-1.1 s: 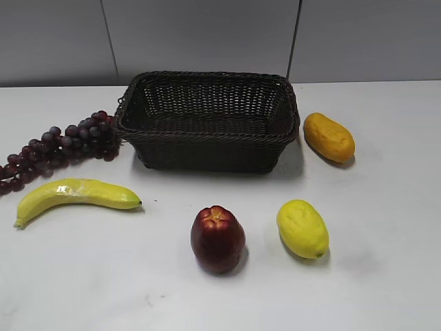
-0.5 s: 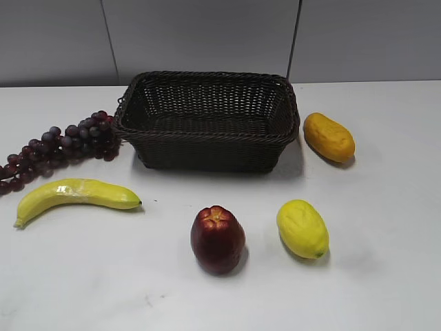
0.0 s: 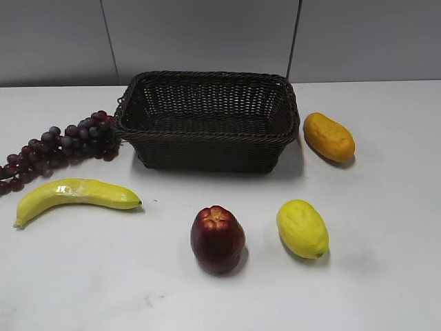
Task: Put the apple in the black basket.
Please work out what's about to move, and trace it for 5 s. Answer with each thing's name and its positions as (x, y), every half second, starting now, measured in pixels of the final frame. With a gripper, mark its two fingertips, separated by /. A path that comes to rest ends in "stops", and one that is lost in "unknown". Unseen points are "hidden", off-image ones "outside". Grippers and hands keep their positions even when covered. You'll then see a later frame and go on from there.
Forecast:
dark red apple: (218, 239) (218, 239) (218, 239) (218, 239) (218, 239) (218, 239) (218, 239) (222, 205) (236, 68) (226, 93) (216, 117)
robot's left gripper: outside outside outside/(5, 135) (131, 156)/(150, 196) (200, 194)/(218, 236) (208, 209)/(226, 249) (207, 221)/(223, 258) (210, 186)/(227, 223) (218, 48)/(239, 85) (190, 58)/(214, 81) (204, 100)/(225, 121)

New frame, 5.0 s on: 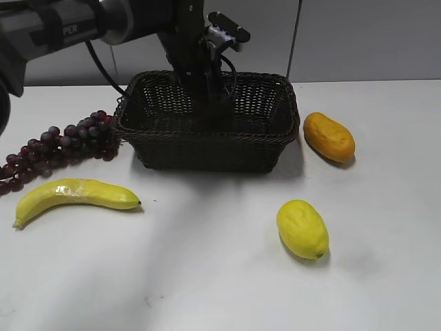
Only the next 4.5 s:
robot's left gripper: (204, 99)/(225, 120) (206, 106)/(231, 127) (192, 48)/(223, 68) (84, 13)/(120, 26) outside/(7, 57) outside outside outside outside unknown

